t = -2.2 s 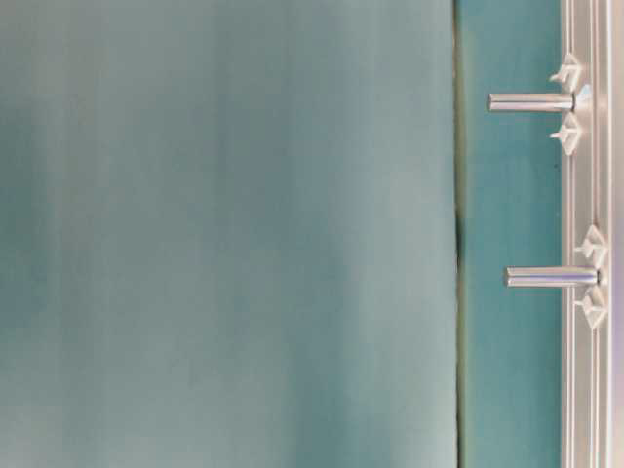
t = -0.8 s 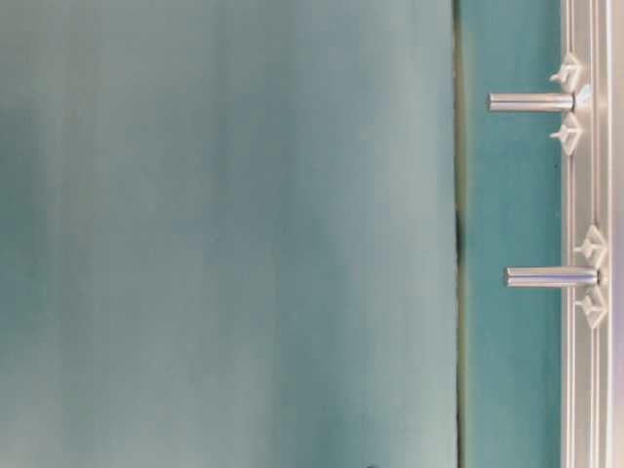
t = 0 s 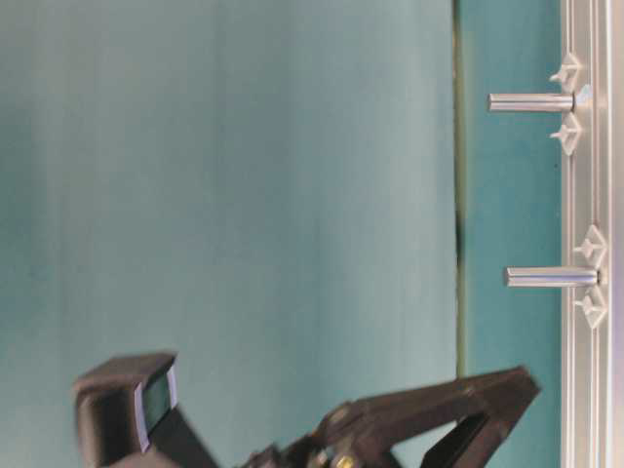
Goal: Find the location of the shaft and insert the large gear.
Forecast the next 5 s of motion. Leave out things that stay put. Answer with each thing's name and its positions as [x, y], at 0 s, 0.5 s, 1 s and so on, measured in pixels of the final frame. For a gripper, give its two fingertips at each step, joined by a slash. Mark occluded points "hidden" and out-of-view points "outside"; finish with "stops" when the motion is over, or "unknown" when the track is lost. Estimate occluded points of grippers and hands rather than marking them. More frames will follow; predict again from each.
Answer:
robot's left gripper: [504, 377]/[507, 379] [577, 342]/[581, 343] outside outside outside outside [615, 310]/outside outside outside outside outside

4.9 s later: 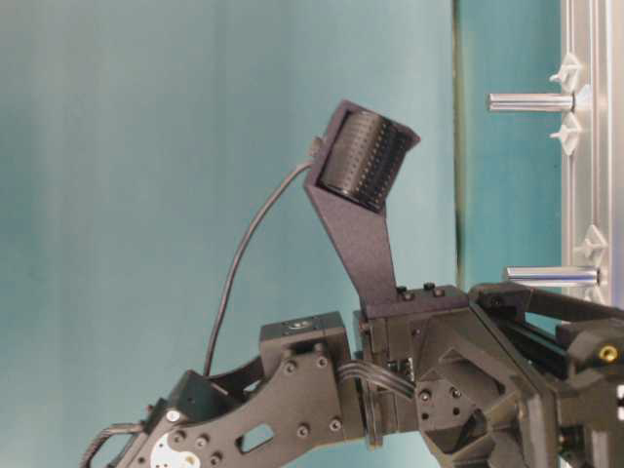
large blue gear: hidden hidden hidden hidden hidden hidden hidden hidden [587, 309] [503, 248] [419, 187]
robot's left gripper: outside outside outside outside outside outside outside outside [530, 278]/[591, 310] [373, 204]/[398, 224] [343, 164]/[362, 178]

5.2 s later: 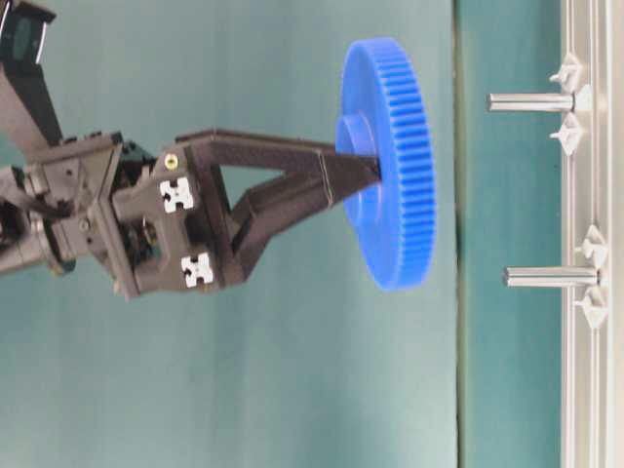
large blue gear: [387, 164] [400, 128] [424, 95] [446, 88] [461, 91] [475, 94] [483, 97] stops
robot's left gripper: [336, 142]/[355, 154] [337, 105]/[358, 111] [379, 75]/[406, 77] [395, 74]/[424, 76] [424, 80]/[457, 83] [425, 84]/[458, 90] [442, 87]/[476, 92] [435, 99]/[466, 105] [436, 101]/[468, 107] [438, 98]/[470, 103] [437, 95]/[468, 100]

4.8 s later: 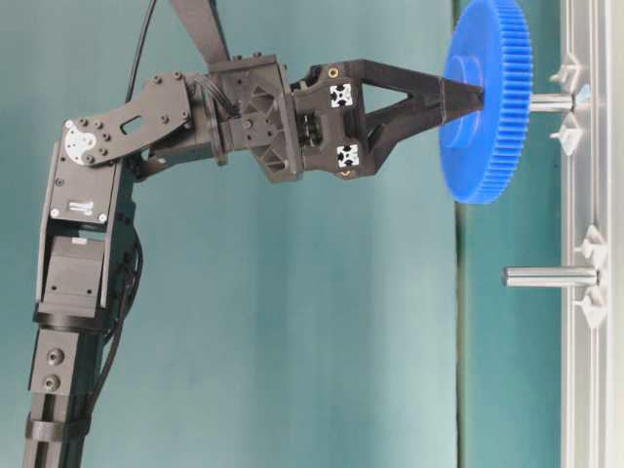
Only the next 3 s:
large blue gear: [486, 98] [486, 100] [510, 100] [534, 100] [554, 100] stops
robot's left gripper: [438, 94]/[469, 99] [439, 100]/[469, 104] [437, 102]/[473, 106] [431, 100]/[468, 102] [408, 93]/[442, 94] [411, 90]/[445, 87] [416, 90]/[450, 80]

